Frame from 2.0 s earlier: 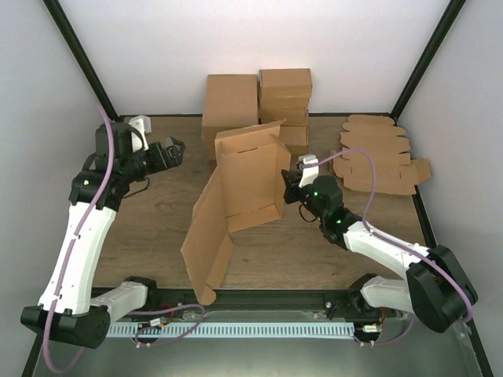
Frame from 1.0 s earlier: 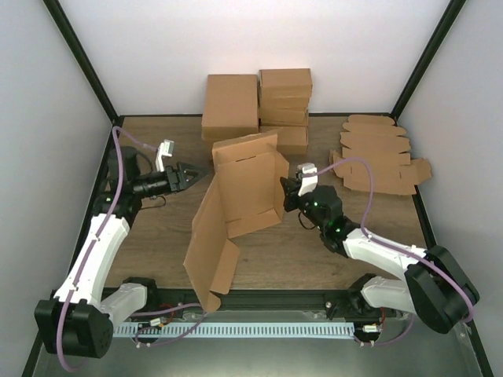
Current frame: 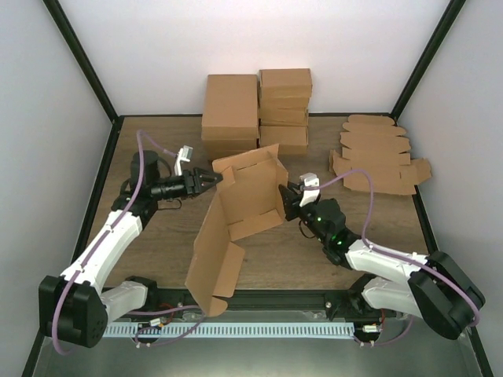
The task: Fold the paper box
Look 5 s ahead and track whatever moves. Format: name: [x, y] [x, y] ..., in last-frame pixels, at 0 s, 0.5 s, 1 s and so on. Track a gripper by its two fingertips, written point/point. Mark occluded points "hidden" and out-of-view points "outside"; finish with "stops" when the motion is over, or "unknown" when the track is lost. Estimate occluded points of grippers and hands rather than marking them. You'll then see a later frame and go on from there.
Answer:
robot's left gripper: [216, 182]/[222, 178] [221, 186]/[227, 183] [220, 186]/[227, 183] [221, 187]/[228, 185] [223, 188]/[229, 186] [222, 188]/[229, 186] [210, 181]/[224, 182] [199, 162]/[216, 165] [227, 167]/[238, 168] [229, 174]/[239, 176] [229, 175]/[239, 177]
robot's right gripper: [280, 186]/[287, 183] [276, 183]/[293, 176] [298, 153]/[313, 150] [286, 160]/[296, 157] [283, 165]/[292, 162] [284, 168]/[291, 165] [284, 169]/[292, 165] [284, 169]/[291, 165] [283, 168]/[291, 164] [286, 165]/[296, 161] [301, 150]/[317, 147]

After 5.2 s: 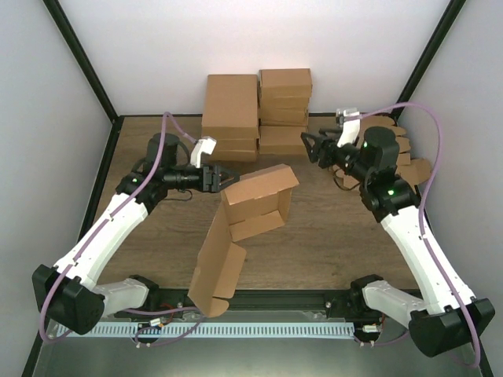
brown cardboard mailer box: [237, 227] [237, 227] [237, 227] [237, 227] [237, 227] [237, 227] [237, 227] [239, 223] [240, 225] [227, 229] [221, 211]
robot's left gripper: [229, 175]/[239, 178] [229, 176]/[239, 178] [229, 176]/[239, 179] [229, 176]/[239, 179] [221, 175]/[238, 179] [211, 177]/[227, 182] [219, 181]/[232, 182] [226, 179]/[237, 179] [225, 177]/[238, 178] [163, 141]/[188, 148] [91, 148]/[126, 149]
robot's right gripper: [303, 135]/[321, 130] [282, 131]/[296, 113] [259, 161]/[263, 140] [255, 182]/[255, 161] [251, 194]/[250, 172] [251, 202]/[249, 180] [251, 207]/[248, 183] [251, 192]/[250, 175] [249, 176]/[249, 174] [252, 175]/[252, 173] [257, 181]/[257, 180]

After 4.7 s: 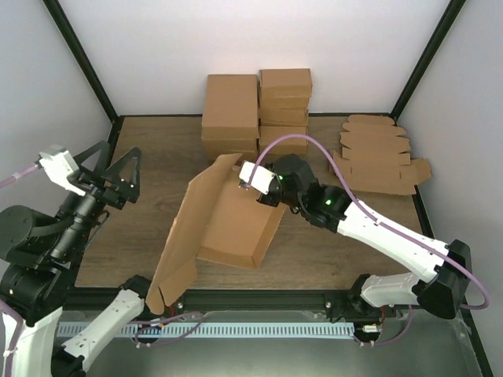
brown cardboard mailer box: [218, 225] [225, 199] [225, 209] [225, 218] [229, 217] [233, 218] stops
robot's left gripper: [110, 141]/[141, 148] [71, 152]/[109, 151] [127, 144]/[163, 141] [160, 157]/[192, 158] [177, 186]/[205, 186] [179, 188]/[206, 188] [169, 192]/[197, 188] [163, 199]/[191, 191] [162, 207]/[188, 195] [163, 214]/[188, 201] [166, 216]/[187, 201]
robot's right gripper: [251, 174]/[252, 173] [262, 188]/[263, 187] [271, 216]/[272, 216] [273, 224]/[274, 224] [272, 227]/[278, 224] [280, 229]/[281, 228] [273, 228]/[285, 224] [265, 211]/[290, 203] [269, 193]/[293, 188] [274, 186]/[296, 182] [270, 172]/[289, 173]

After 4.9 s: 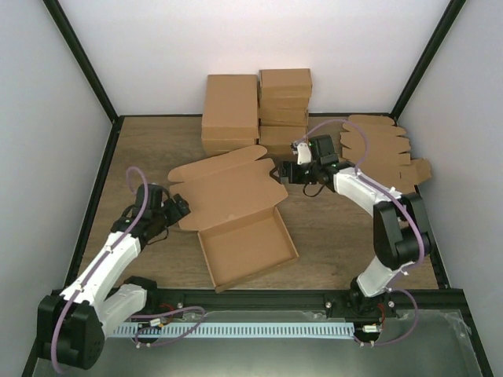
brown cardboard mailer box: [234, 214] [234, 214] [234, 214] [226, 218] [226, 215] [234, 205] [242, 194] stops
robot's left gripper: [166, 217]/[187, 203] [165, 207]/[181, 195] [173, 195]/[177, 192] [171, 188]/[171, 188] [171, 185]/[171, 185] [184, 171]/[184, 171] [195, 165]/[195, 165] [195, 166]/[195, 166] [194, 166]/[194, 166] [194, 166]/[194, 166] [194, 161]/[194, 161]
robot's right gripper: [271, 174]/[290, 174] [263, 163]/[279, 164] [267, 164]/[271, 164] [257, 174]/[257, 174] [256, 170]/[256, 169] [263, 157]/[263, 157] [268, 161]/[268, 161] [277, 157]/[295, 154] [278, 144]/[297, 144] [279, 155]/[281, 155] [281, 155]/[281, 155]

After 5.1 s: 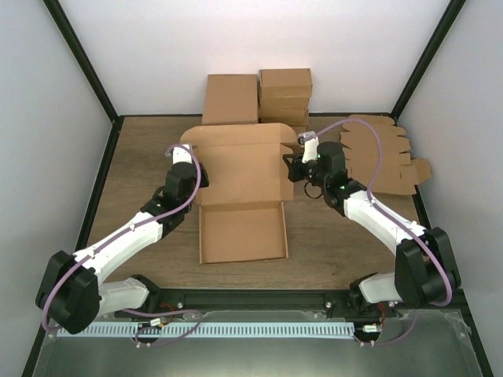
robot's left gripper: [195, 159]/[195, 159] [199, 156]/[199, 156] [191, 160]/[212, 156] [168, 141]/[193, 138] [183, 155]/[199, 157] [195, 162]/[197, 162] stops
robot's right gripper: [284, 156]/[284, 156] [287, 155]/[287, 155] [288, 156]/[289, 156] [286, 156]/[286, 156] [286, 156]/[286, 156] [286, 157]/[286, 156] [283, 156]/[290, 153] [283, 167]/[308, 162] [284, 155]/[307, 151] [284, 154]/[300, 151] [281, 156]/[283, 156]

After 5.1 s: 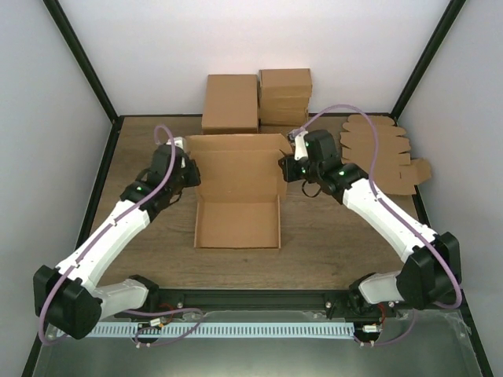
brown cardboard mailer box: [238, 189] [236, 196] [235, 197] [234, 195] [233, 190] [232, 192] [229, 196] [227, 198] [226, 201] [229, 207] [233, 210]
robot's left gripper: [194, 165]/[194, 165] [197, 170]/[197, 170] [193, 173]/[193, 173] [193, 177]/[194, 177] [196, 182]/[198, 181] [176, 185]/[204, 182] [175, 153]/[207, 163] [206, 154]/[227, 169] [216, 161]/[228, 171] [226, 171]/[226, 171] [227, 177]/[227, 177]
robot's right gripper: [279, 162]/[280, 162] [281, 168]/[281, 168] [273, 167]/[275, 168] [275, 171]/[275, 171] [274, 174]/[274, 174] [268, 176]/[268, 176] [264, 177]/[264, 177] [261, 178]/[262, 178] [260, 178]/[260, 178] [259, 180]/[262, 179] [254, 183]/[266, 179]

